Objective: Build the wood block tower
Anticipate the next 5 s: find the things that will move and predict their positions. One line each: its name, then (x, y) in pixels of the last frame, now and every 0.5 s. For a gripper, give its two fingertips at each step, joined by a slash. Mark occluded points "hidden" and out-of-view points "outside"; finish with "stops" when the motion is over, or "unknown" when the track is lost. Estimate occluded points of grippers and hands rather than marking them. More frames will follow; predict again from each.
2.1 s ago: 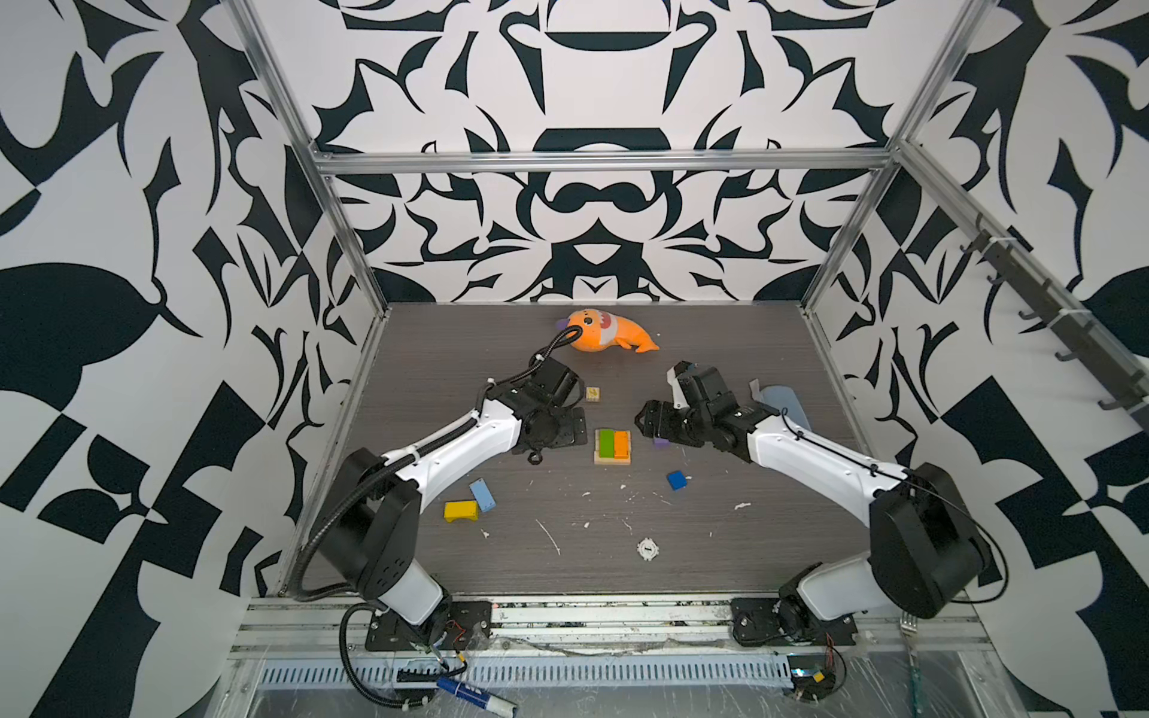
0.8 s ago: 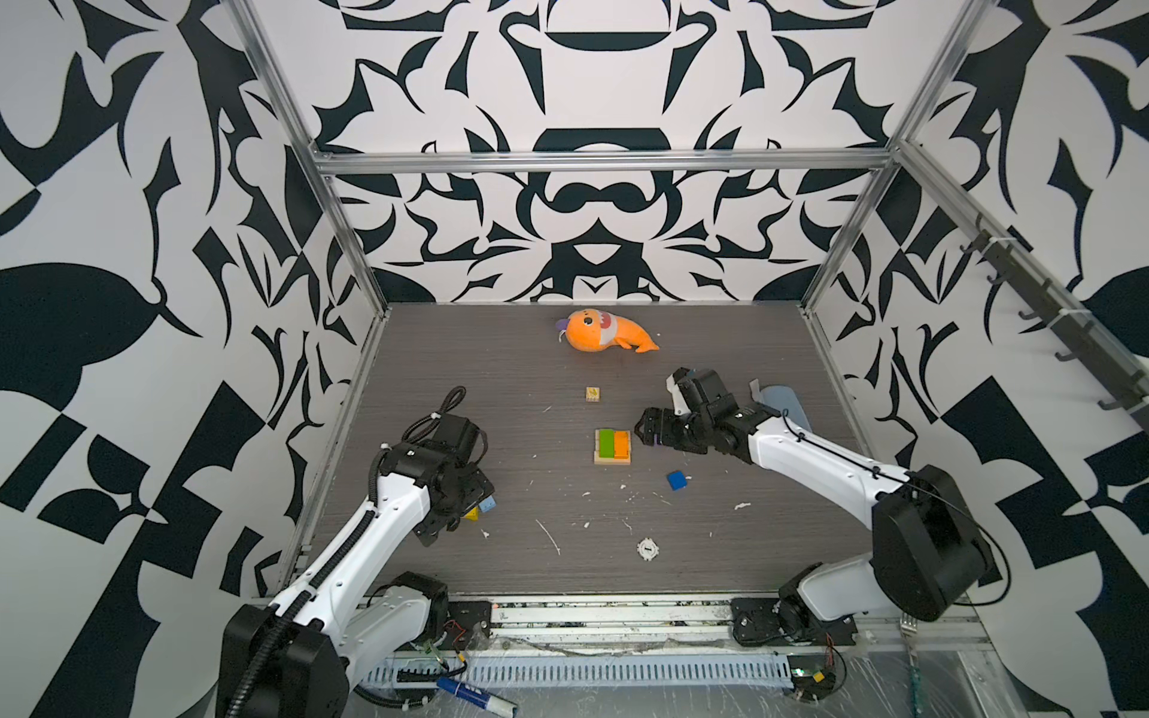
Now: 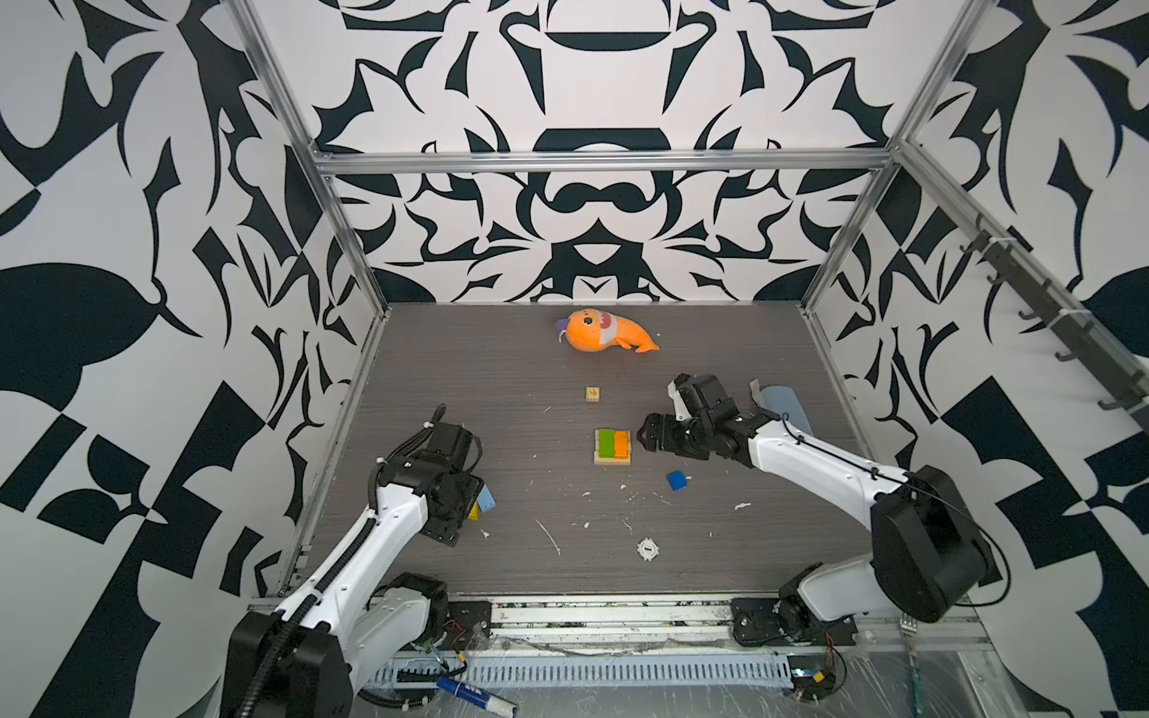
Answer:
yellow rectangular block: (461, 510) (461, 510) (461, 510) (462, 511) (469, 512) (482, 486) (522, 471) (577, 475) (594, 492) stops
robot's left gripper: (453, 531)/(471, 495) (448, 531)/(461, 496) (456, 526)/(469, 494) (457, 527)/(469, 501) (458, 525)/(465, 509) (464, 491)/(474, 478) (519, 466)/(533, 461) (578, 467)/(593, 471) (589, 488)/(603, 494) (588, 488)/(606, 496) (574, 478)/(612, 493)
robot's right gripper: (637, 437)/(672, 444) (638, 437)/(672, 444) (640, 438)/(674, 445) (640, 439)/(674, 446) (641, 439)/(675, 446) (642, 441)/(676, 448) (645, 441)/(680, 447) (664, 441)/(700, 448) (676, 449)/(716, 456) (681, 456)/(723, 461) (674, 450)/(714, 451)

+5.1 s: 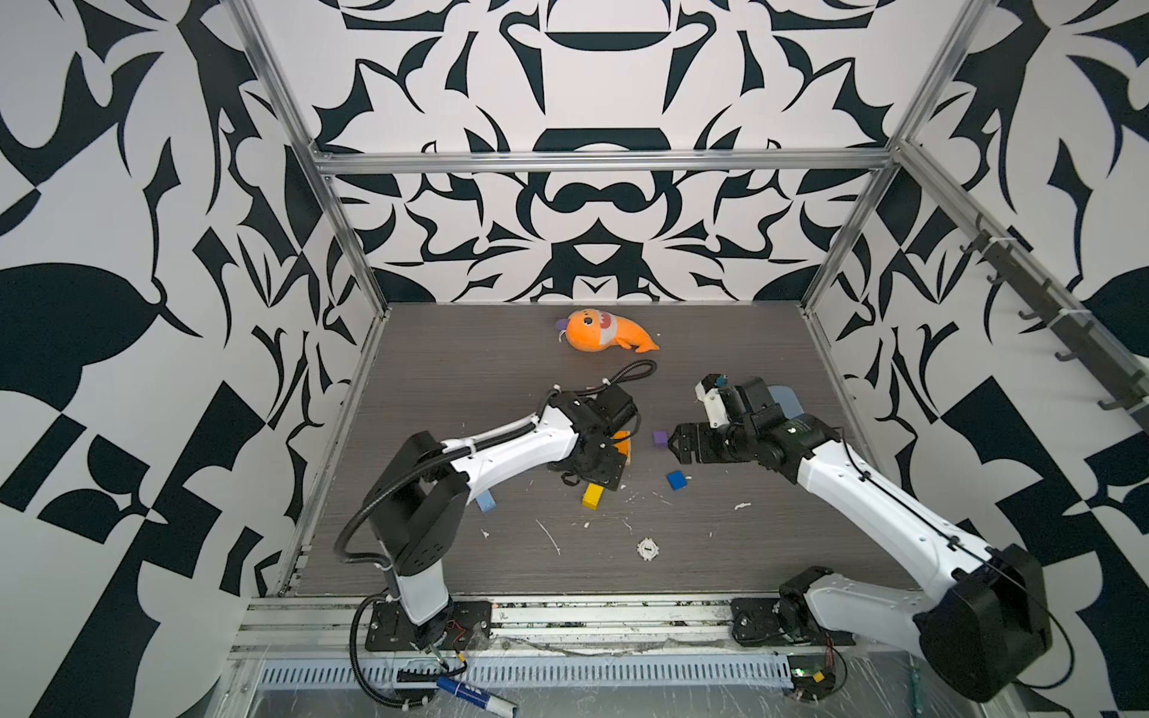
robot's left gripper: (569, 466)/(610, 479) (519, 471)/(562, 468) (484, 478)/(527, 463) (480, 481)/(523, 465) (479, 480)/(522, 464) (480, 481)/(523, 464) (482, 492)/(523, 473) (486, 488)/(526, 469) (491, 487)/(531, 469) stops
robot's right gripper: (668, 445)/(708, 444) (622, 466)/(655, 443) (605, 497)/(629, 462) (590, 504)/(609, 466) (587, 509)/(603, 475) (586, 512)/(603, 482) (585, 506)/(600, 484) (581, 491)/(602, 476) (588, 465)/(613, 456) (600, 444)/(626, 439) (603, 438)/(628, 436)

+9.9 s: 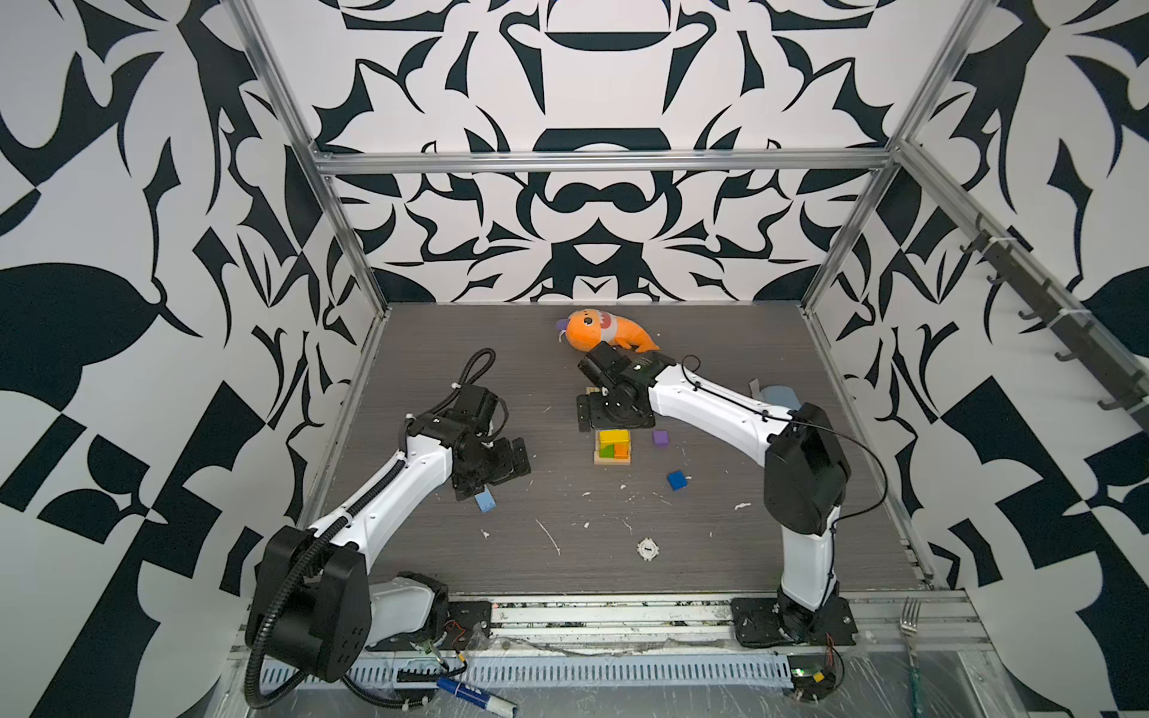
light blue rectangular block: (483, 495) (483, 495) (483, 495) (487, 493) (490, 490) (489, 477) (490, 477) (490, 477) (491, 477) (492, 477) (513, 465)
robot's left gripper: (485, 487)/(529, 469) (469, 500)/(514, 480) (474, 516)/(517, 491) (482, 511)/(524, 485) (492, 501)/(533, 477) (504, 476)/(546, 456) (482, 486)/(527, 468) (471, 488)/(513, 472) (474, 483)/(512, 470) (479, 482)/(508, 472) (500, 467)/(528, 459)
robot's right gripper: (585, 422)/(630, 420) (589, 421)/(633, 414) (600, 414)/(643, 409) (612, 406)/(655, 404) (621, 405)/(662, 404) (627, 421)/(668, 419) (620, 418)/(660, 413) stops

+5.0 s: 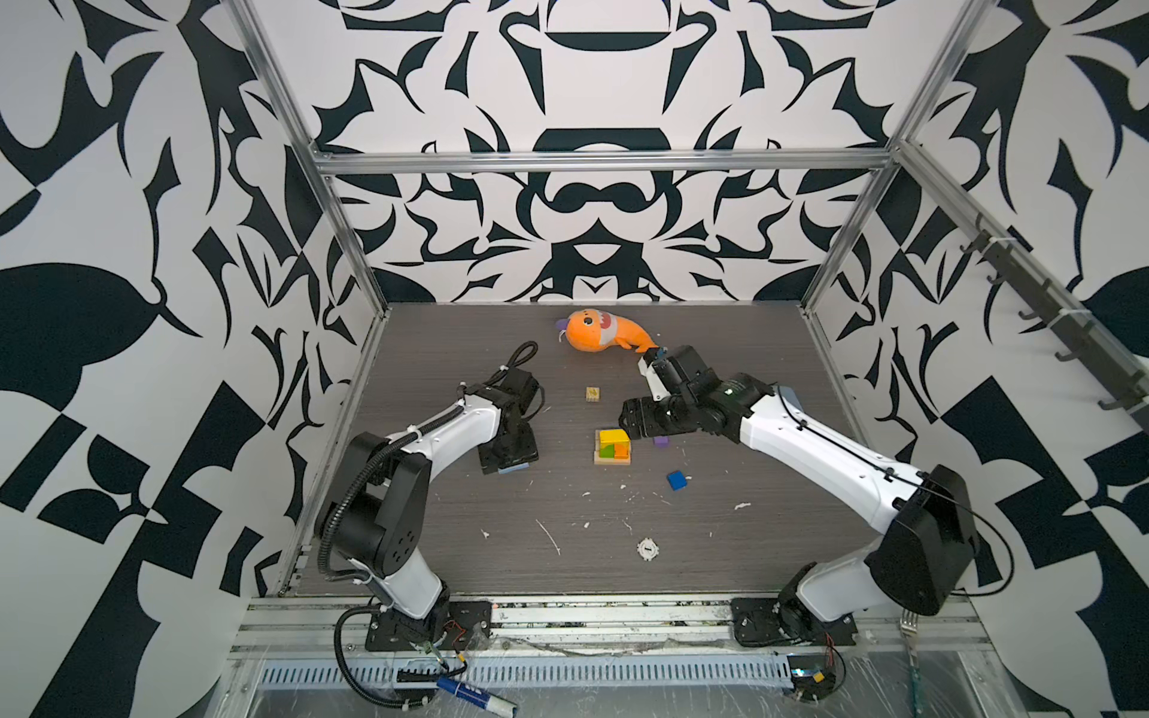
light blue rectangular block: (513, 465) (549, 443) (573, 432) (594, 429) (606, 431) stops
robot's left gripper: (500, 467)/(528, 459) (535, 444)/(565, 440) (560, 432)/(590, 430) (580, 431)/(610, 429) (593, 433)/(622, 431) (597, 435)/(627, 431) (602, 431)/(632, 427) (600, 435)/(630, 431) stops
robot's right gripper: (620, 422)/(657, 418) (629, 427)/(667, 424) (641, 434)/(681, 431) (650, 447)/(689, 442) (654, 449)/(693, 444) stops

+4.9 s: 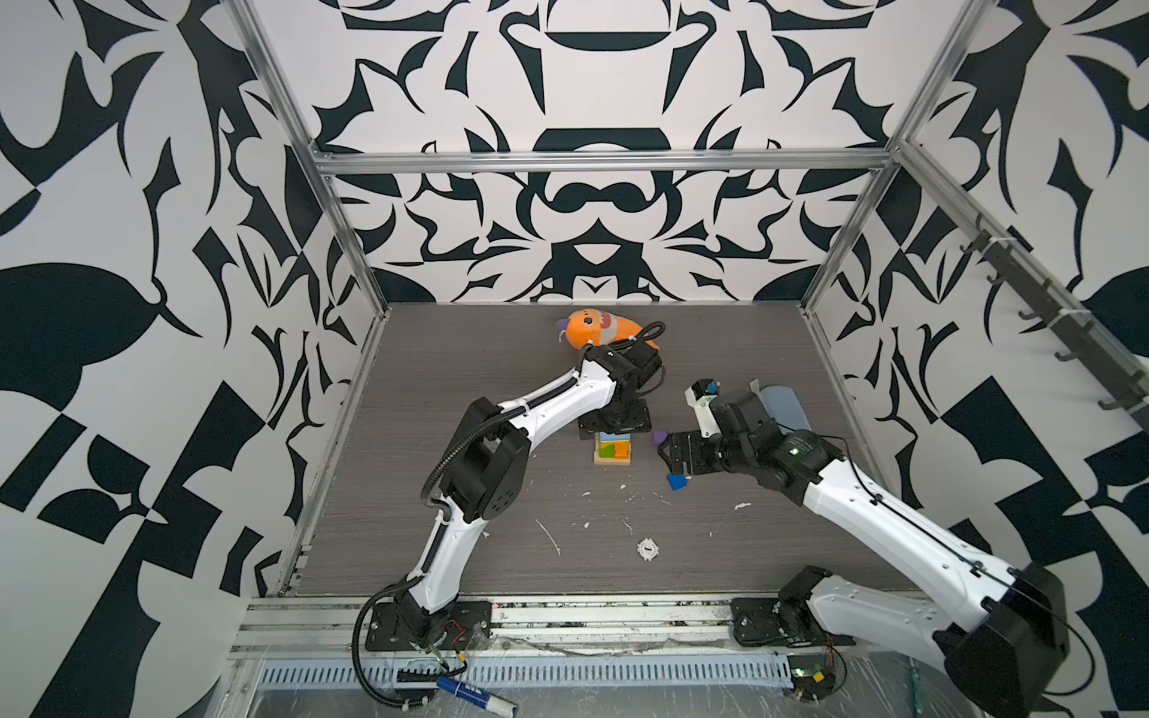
robot's left gripper: (594, 436)/(636, 431) (588, 422)/(635, 419) (573, 418)/(622, 416) (542, 434)/(590, 428) (527, 444)/(574, 434) stops
robot's right gripper: (659, 450)/(698, 445) (659, 450)/(698, 446) (664, 450)/(704, 448) (666, 458)/(702, 458) (665, 470)/(698, 469) (665, 477)/(694, 476) (667, 481)/(692, 481) (667, 482)/(686, 480) (670, 481)/(685, 479) (673, 473)/(685, 472) (668, 444)/(681, 444)

